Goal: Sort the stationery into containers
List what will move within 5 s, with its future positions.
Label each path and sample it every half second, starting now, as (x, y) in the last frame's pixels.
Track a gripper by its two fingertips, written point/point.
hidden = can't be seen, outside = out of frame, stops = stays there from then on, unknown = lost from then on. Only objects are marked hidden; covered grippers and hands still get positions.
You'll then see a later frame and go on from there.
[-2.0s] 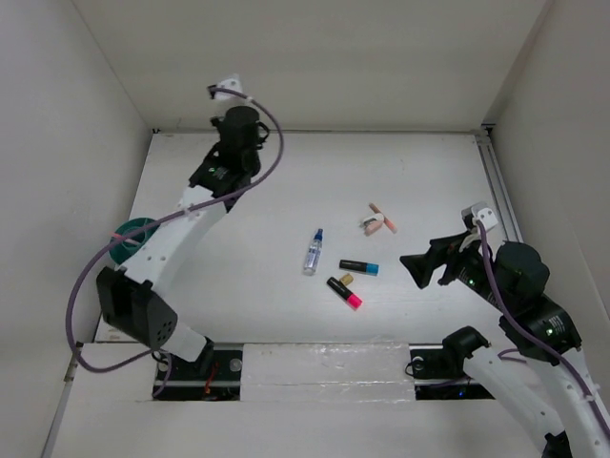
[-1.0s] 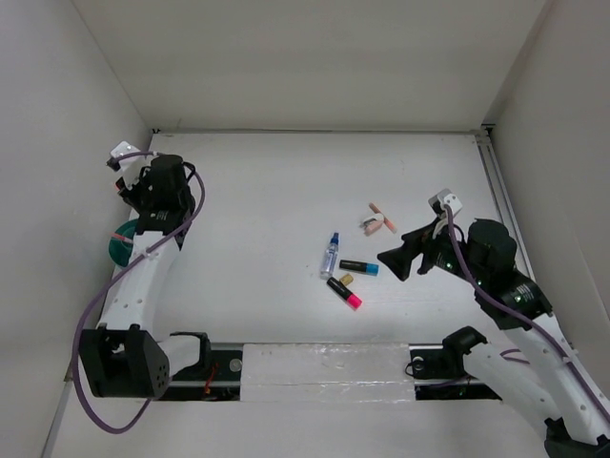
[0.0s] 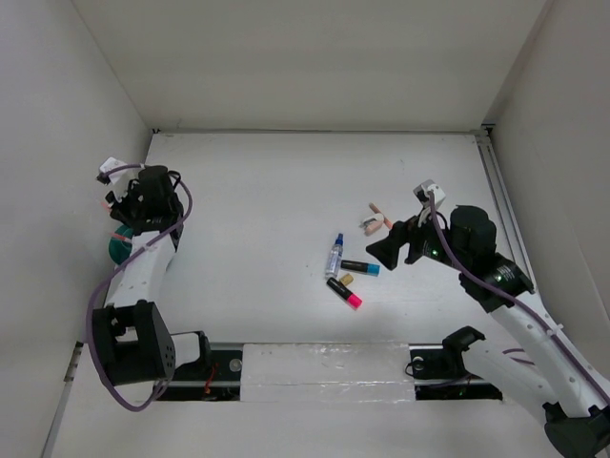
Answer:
pink pen: (114, 212) (112, 217) (114, 223) (116, 228) (126, 239) stops
robot's left gripper: (114, 212)/(115, 211) (110, 216)/(111, 214) (112, 224)/(114, 223) (115, 228)/(116, 225) (117, 231)/(121, 225) (126, 201)/(152, 174) (251, 181)/(285, 178) (253, 176)/(287, 172) (245, 179)/(281, 175) stops
robot's right gripper: (366, 247)/(388, 232) (364, 247)/(385, 232) (364, 247)/(385, 231) (365, 247)/(386, 231) (366, 247)/(387, 230) (368, 242)/(393, 228) (383, 226)/(415, 221) (394, 226)/(420, 226) (400, 209)/(421, 207) (388, 227)/(404, 224) (388, 228)/(401, 226)

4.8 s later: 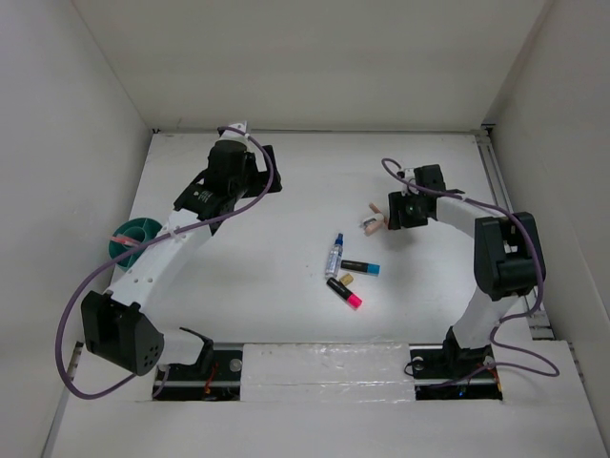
orange pen: (382, 218) (382, 218) (386, 214) (391, 210) (368, 202) (328, 205) (308, 206) (310, 205) stops
robot's left gripper: (244, 181)/(279, 177) (244, 181)/(279, 177) (243, 181)/(279, 177) (243, 180)/(278, 177) (262, 183)/(295, 181) (282, 184)/(311, 182) (282, 184)/(311, 183) (280, 185)/(308, 184) stops
robot's right gripper: (389, 227)/(404, 225) (390, 229)/(398, 228) (392, 229)/(395, 229) (394, 229)/(397, 229) (372, 212)/(375, 211) (324, 224)/(326, 222) (315, 220)/(317, 219) (317, 221)/(319, 220) (318, 220)/(321, 218) stops

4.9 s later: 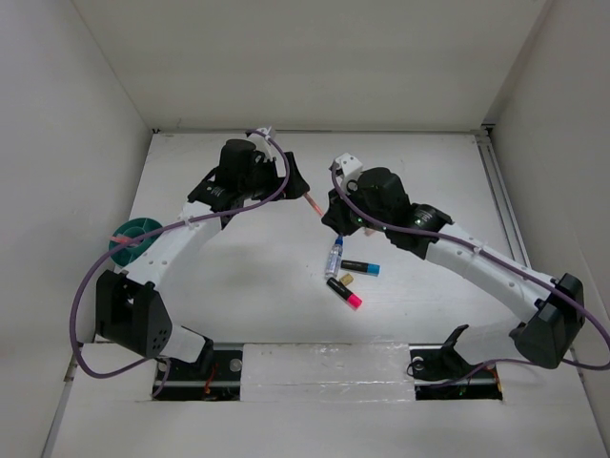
orange pen: (313, 203) (313, 204) (314, 204) (315, 210) (317, 218) (304, 233) (297, 239) (290, 233) (285, 225) (291, 218) (297, 211)
robot's left gripper: (280, 189)/(308, 187) (280, 190)/(308, 189) (279, 190)/(308, 189) (271, 186)/(303, 186) (269, 174)/(299, 183) (297, 195)/(312, 216) (308, 215)/(314, 240) (309, 218)/(313, 237) (310, 220)/(313, 229) (306, 209)/(315, 232) (305, 207)/(314, 230)
robot's right gripper: (322, 219)/(325, 217) (324, 218)/(326, 216) (324, 217)/(326, 215) (325, 225)/(327, 223) (332, 234)/(333, 232) (320, 242)/(320, 240) (320, 242)/(320, 240) (311, 236)/(310, 233) (311, 231)/(311, 228) (315, 224)/(315, 221) (321, 214)/(321, 211)

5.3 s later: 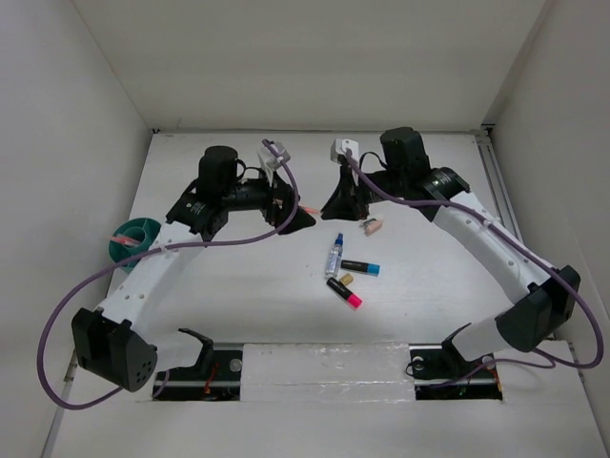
orange pen: (297, 206) (298, 188) (297, 173) (283, 179) (271, 185) (263, 188) (237, 175) hidden hidden hidden hidden
robot's left gripper: (301, 198)/(315, 221) (277, 168)/(305, 175) (259, 177)/(281, 164) (254, 172)/(272, 157) (258, 168)/(267, 160) (261, 165)/(263, 164) (230, 144)/(233, 143) (163, 165)/(166, 164) (115, 176)/(117, 174) (117, 192)/(120, 190) (110, 195)/(112, 193)
robot's right gripper: (321, 215)/(321, 213) (323, 212)/(324, 210) (312, 193)/(313, 191) (298, 195)/(299, 194) (283, 208)/(284, 207) (279, 213)/(280, 211) (282, 212)/(296, 195) (304, 225)/(317, 209) (303, 241)/(316, 223) (304, 250)/(317, 231) (303, 257)/(317, 238)

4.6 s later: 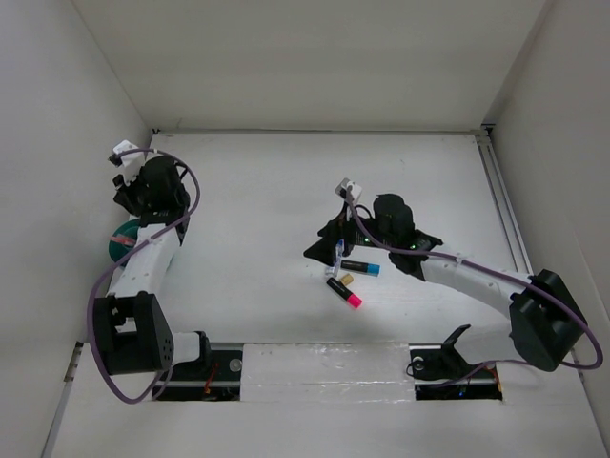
orange pen: hidden hidden (124, 221) hidden hidden hidden hidden (132, 234) stops
robot's left gripper: (116, 197)/(118, 195) (101, 199)/(103, 197) (92, 205)/(94, 204) (96, 211)/(98, 209) (93, 220)/(104, 205) (97, 198)/(123, 167) (178, 169)/(216, 156) (212, 171)/(251, 165) (213, 167)/(252, 160) (215, 171)/(254, 164) (216, 172)/(254, 165)
robot's right gripper: (304, 252)/(317, 234) (303, 258)/(316, 240) (291, 272)/(302, 252) (289, 276)/(300, 255) (289, 277)/(300, 255) (292, 262)/(310, 243) (333, 218)/(365, 214) (369, 220)/(401, 227) (358, 240)/(389, 246) (339, 252)/(363, 253) (326, 241)/(346, 241)

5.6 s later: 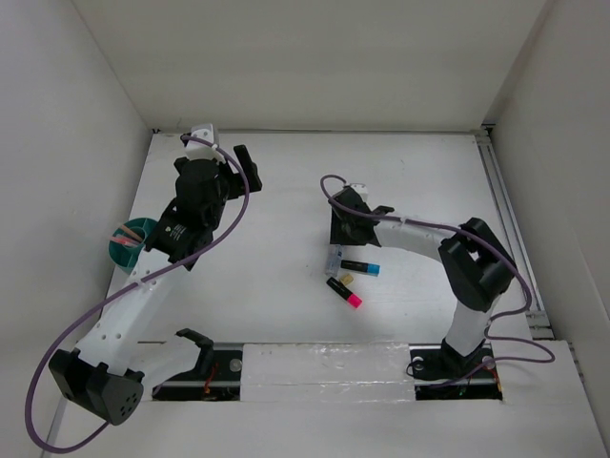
clear spray bottle with blue cap: (335, 256) (335, 255) (333, 240) (330, 225) (328, 204) (317, 196) (308, 197) (300, 205) (295, 209) hidden hidden
robot's left gripper: (215, 172)/(254, 165) (216, 172)/(255, 165) (216, 172)/(255, 165) (236, 171)/(273, 169) (285, 176)/(310, 191) (303, 188)/(318, 212) (303, 188)/(315, 216) (306, 198)/(309, 207) (304, 198)/(308, 205) (244, 167)/(254, 167) (126, 174)/(133, 167)
robot's right gripper: (335, 239)/(350, 239) (334, 241)/(342, 241) (330, 240)/(336, 240) (327, 211)/(333, 212) (339, 172)/(345, 173) (319, 160)/(324, 158) (299, 182)/(301, 177) (291, 191)/(292, 186) (292, 199)/(294, 179) (350, 197)/(357, 168) (349, 209)/(359, 183)

